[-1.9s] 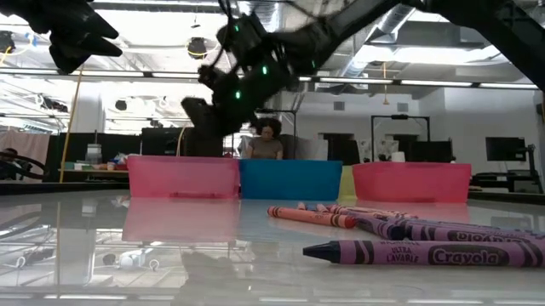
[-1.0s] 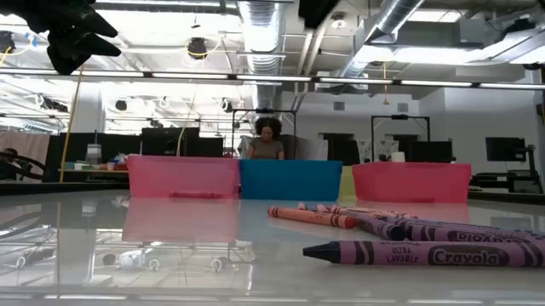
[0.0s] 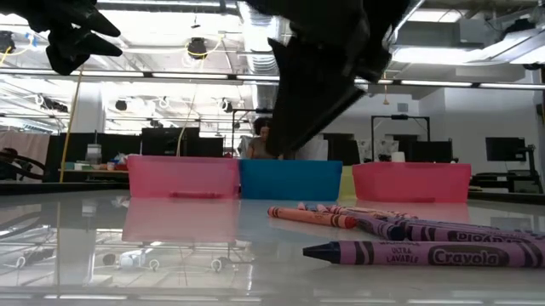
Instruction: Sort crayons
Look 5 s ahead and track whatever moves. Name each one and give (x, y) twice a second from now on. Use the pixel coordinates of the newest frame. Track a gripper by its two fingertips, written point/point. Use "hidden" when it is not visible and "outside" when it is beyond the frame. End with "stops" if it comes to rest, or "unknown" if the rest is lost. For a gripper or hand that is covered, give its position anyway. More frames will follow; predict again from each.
orange crayon: (311, 217) (311, 217) (311, 217) (311, 217) (311, 214) (308, 203) (305, 192) (370, 99) (402, 99) (405, 147) hidden
pink crayon: (351, 210) (351, 210) (351, 210) (353, 210) (366, 210) (392, 209) (417, 207) (436, 207) (455, 207) (483, 208) (500, 208)
pale pink crayon: (368, 212) (368, 212) (368, 212) (370, 212) (383, 212) (411, 211) (438, 210) (456, 210) (471, 209) stops
light orange crayon: (375, 214) (375, 214) (375, 214) (376, 214) (385, 214) (403, 214) (421, 214) (426, 214) stops
purple crayon: (456, 229) (456, 229) (456, 229) (456, 229) (460, 229) (467, 228) (473, 228) (488, 227) (492, 226) stops
robot's right gripper: (274, 147)/(286, 143) (274, 158)/(286, 157) (258, 185)/(270, 185) (263, 192)/(274, 192) (272, 215)/(282, 211) (282, 218)/(287, 216) (273, 189)/(273, 189) (331, 65)/(332, 65) (389, 94)/(389, 93) (388, 149)/(388, 149) (391, 178)/(392, 177)

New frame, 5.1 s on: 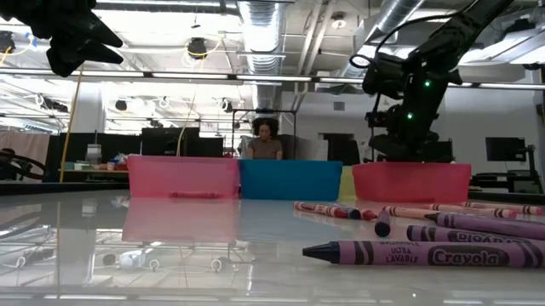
pink crayon: (502, 207) (509, 207) (512, 207) (513, 206) (509, 204) (504, 202) (425, 162) (307, 144) (227, 127) hidden hidden
robot's left gripper: (122, 57)/(122, 45) (121, 59)/(120, 47) (121, 60)/(120, 47) (121, 60)/(120, 47) (121, 60)/(120, 47) (121, 60)/(120, 47) (121, 60)/(120, 47) (120, 62)/(119, 50) (119, 64)/(118, 52) stops
robot's right gripper: (390, 179)/(392, 178) (397, 148)/(405, 147) (456, 147)/(464, 146) (491, 194)/(502, 193) (508, 213)/(517, 213) (520, 220)/(521, 220) (411, 159)/(411, 159) (293, 138)/(293, 138) (207, 109)/(207, 109) (198, 153)/(199, 153) (195, 152)/(203, 153)

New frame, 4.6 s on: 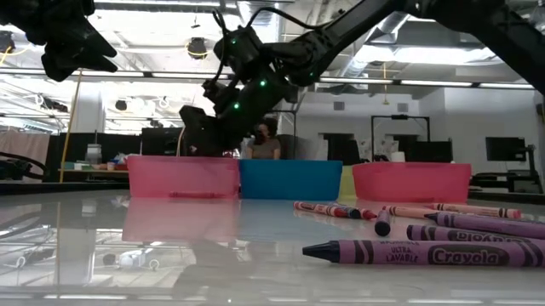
pale pink crayon: (475, 211) (475, 211) (475, 211) (475, 211) (475, 211) (475, 211) (476, 211) (478, 211) (442, 200) (344, 156) (266, 115)
robot's left gripper: (116, 67)/(116, 55) (115, 69)/(114, 57) (112, 73)/(111, 61) (113, 79)/(112, 68) stops
robot's right gripper: (201, 155)/(203, 155) (190, 140)/(197, 143) (323, 124)/(327, 124) (434, 128)/(435, 125) (456, 181)/(461, 181) (461, 203)/(466, 201) (457, 222)/(462, 217) (465, 235)/(466, 234) (432, 214)/(432, 214) (332, 160)/(332, 160) (249, 89)/(249, 89)

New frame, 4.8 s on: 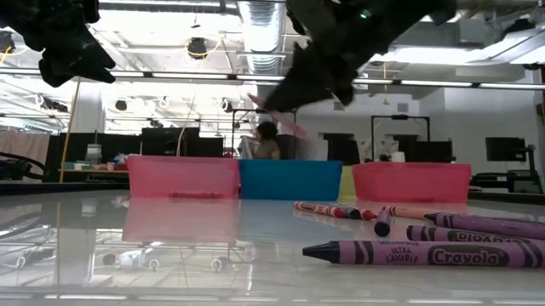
pale pink crayon: (278, 116) (250, 112) (221, 107) (193, 103) hidden hidden hidden hidden hidden hidden hidden
robot's right gripper: (270, 113)/(270, 113) (241, 71)/(241, 71) (211, 76)/(212, 76) (195, 94)/(195, 94) (199, 140)/(199, 140) (203, 155)/(206, 155) (205, 124)/(209, 125) (276, 103)/(279, 104) (396, 142)/(398, 142) (405, 206)/(410, 197) (417, 240)/(422, 232)

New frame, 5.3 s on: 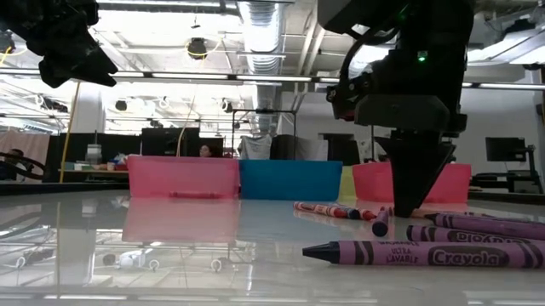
light orange crayon: (434, 214) (434, 214) (407, 138) (393, 114) (403, 124) (423, 157) hidden hidden hidden hidden hidden
robot's right gripper: (418, 239)/(420, 236) (408, 229)/(408, 229) (380, 141)/(380, 141) (376, 105)/(376, 105) (391, 118)/(392, 117) (406, 151)/(406, 151) (385, 167)/(386, 167) (367, 168)/(367, 168) (353, 164)/(353, 164) (350, 165)/(354, 164) (358, 153)/(362, 151)

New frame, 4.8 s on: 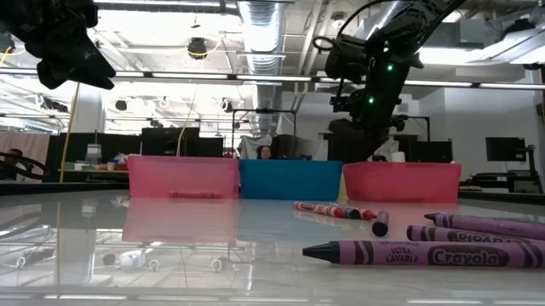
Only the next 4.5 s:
robot's left gripper: (113, 84)/(114, 74) (114, 83)/(115, 73) (114, 81)/(115, 71) (119, 87)/(121, 77) (134, 64)/(134, 52) stops
robot's right gripper: (353, 165)/(357, 164) (368, 123)/(371, 124) (422, 91)/(420, 96) (384, 72)/(384, 79) (408, 150)/(407, 154) (461, 191)/(461, 192) (462, 191)/(461, 193) (457, 197)/(457, 197) (465, 218)/(465, 215) (449, 177)/(450, 179)

